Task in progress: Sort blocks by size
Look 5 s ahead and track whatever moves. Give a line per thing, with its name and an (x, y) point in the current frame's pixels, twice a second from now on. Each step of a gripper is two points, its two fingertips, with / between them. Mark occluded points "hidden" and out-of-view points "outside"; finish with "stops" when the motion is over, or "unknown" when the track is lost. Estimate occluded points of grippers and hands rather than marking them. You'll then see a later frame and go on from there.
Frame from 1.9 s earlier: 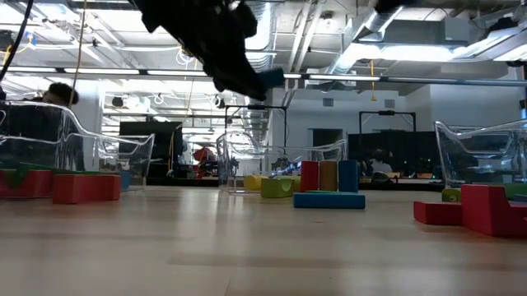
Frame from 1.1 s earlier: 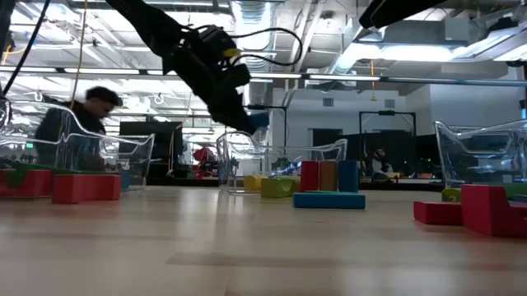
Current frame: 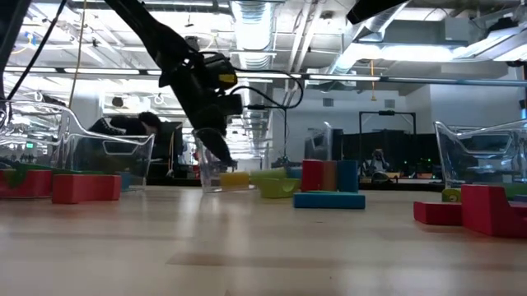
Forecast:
blue cylinder block: (294, 175) (289, 183) (284, 184) (286, 184) (285, 184) (284, 184) (287, 184) stops
clear plastic bin: (263, 158) (253, 162) stops
yellow cylinder block: (235, 180) (205, 183) stops
light green cylinder block: (268, 177) (240, 184) stops
robot's left gripper: (228, 167)/(227, 166) (227, 121)/(227, 118) (197, 40)/(190, 31) (134, 64)/(118, 52) (104, 75)/(77, 59) (164, 87)/(141, 79) (237, 141)/(228, 142) (262, 161)/(254, 162) (259, 161)/(251, 161) (249, 163)/(236, 164) (249, 163)/(236, 165)
robot's right gripper: (355, 14)/(348, 18) (355, 13)/(347, 18) (352, 16)/(345, 19) (318, 16)/(315, 19) (309, 34)/(305, 34) (362, 66)/(350, 66) (417, 70)/(396, 70) (456, 63)/(428, 67) (502, 58)/(457, 77) (506, 184)/(462, 175) (500, 186)/(457, 177)

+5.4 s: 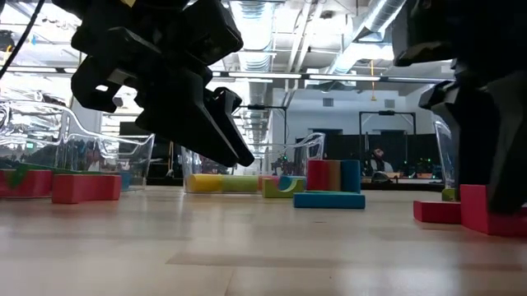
red arch block: (501, 211) (420, 142) (338, 73) hidden hidden hidden hidden hidden hidden hidden hidden
robot's left gripper: (248, 163)/(235, 165) (250, 161)/(236, 163) (271, 96)/(260, 93) (272, 22)/(252, 2) outside outside outside outside outside outside outside
robot's right gripper: (499, 209)/(461, 198) (473, 196)/(446, 189) (313, 46)/(307, 50) outside outside outside outside outside outside outside outside

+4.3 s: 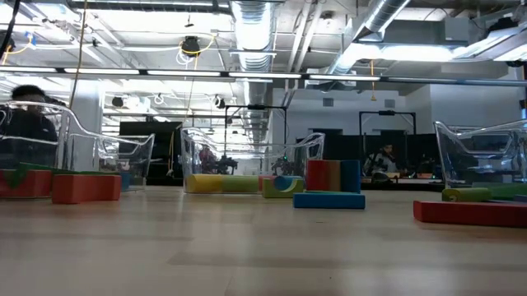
red arch block: hidden hidden hidden (140, 29) (91, 88) (83, 126) (74, 163) (85, 172) (101, 174) (107, 174) (107, 174)
robot's left gripper: outside outside outside (144, 68)/(141, 70) (79, 113)/(76, 115) (67, 133)/(63, 135) (65, 134)/(61, 136) (80, 124)/(73, 126) (117, 81)/(97, 73) (83, 56)/(36, 34) (47, 99)/outside
robot's right gripper: outside outside outside outside (353, 13)/(354, 7) (356, 12)/(356, 6) (360, 5)/(360, 1) (360, 4)/(360, 1) (360, 5)/(360, 1) (356, 8)/(357, 4) (355, 8)/(357, 4)

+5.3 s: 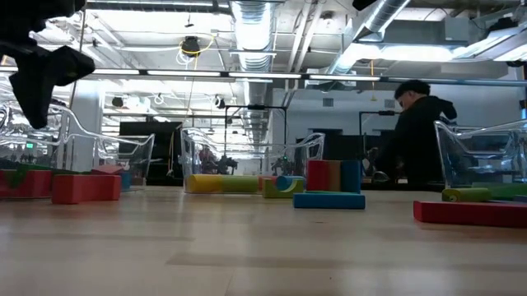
long blue flat block: (329, 201) (329, 201) (329, 201) (329, 201) (329, 201) (324, 179) (318, 157) (312, 135) (287, 38) (270, 5) (262, 1)
robot's left gripper: (36, 125)/outside (144, 113)/(94, 107) (245, 158)/(235, 158) (284, 184)/(284, 186) (305, 211)/(309, 215) (306, 214)/(307, 217) (305, 215)/(306, 217) (291, 141)/(286, 136) (270, 43)/(259, 27) (271, 13)/outside (266, 3)/outside
robot's right gripper: (355, 8)/(356, 4) (363, 7)/(362, 5) outside (424, 30)/(416, 28) (437, 23)/(425, 23) (437, 21)/(426, 22) (438, 21)/(426, 22) (406, 5)/(390, 3) outside outside (293, 5)/outside

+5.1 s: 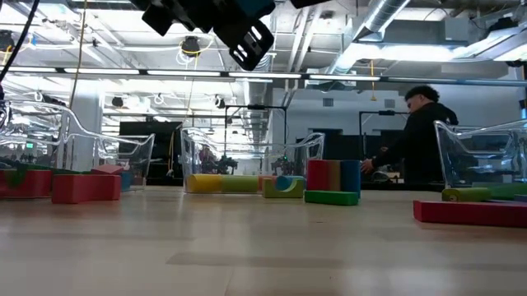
long blue flat block: (260, 1) (268, 2) (271, 3) (274, 4) (277, 3) (364, 20) (478, 60) hidden hidden hidden (511, 197)
robot's left gripper: (266, 3)/outside (271, 12)/outside (272, 17)/outside (271, 17)/outside (274, 23)/outside (262, 54)/(241, 22) (233, 78)/(206, 50) (210, 100)/(174, 75) (211, 107)/(173, 83) (207, 89)/(159, 63) (210, 66)/(158, 37)
robot's right gripper: (293, 3)/outside outside outside outside outside (364, 5)/outside (490, 43)/(480, 39) outside outside outside outside

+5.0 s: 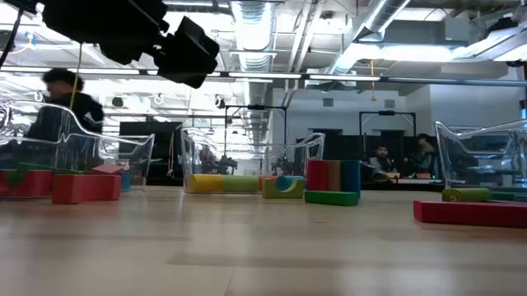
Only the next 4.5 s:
robot's left gripper: (210, 66)/(158, 37) (219, 58)/(171, 28) (220, 59)/(174, 28) (222, 63)/(178, 34) (223, 64)/(181, 36) (223, 64)/(181, 36) (222, 63)/(178, 35) (216, 65)/(170, 36) (219, 61)/(174, 33) (219, 61)/(174, 33)
robot's right gripper: outside outside outside/(489, 36) outside outside outside outside outside outside outside

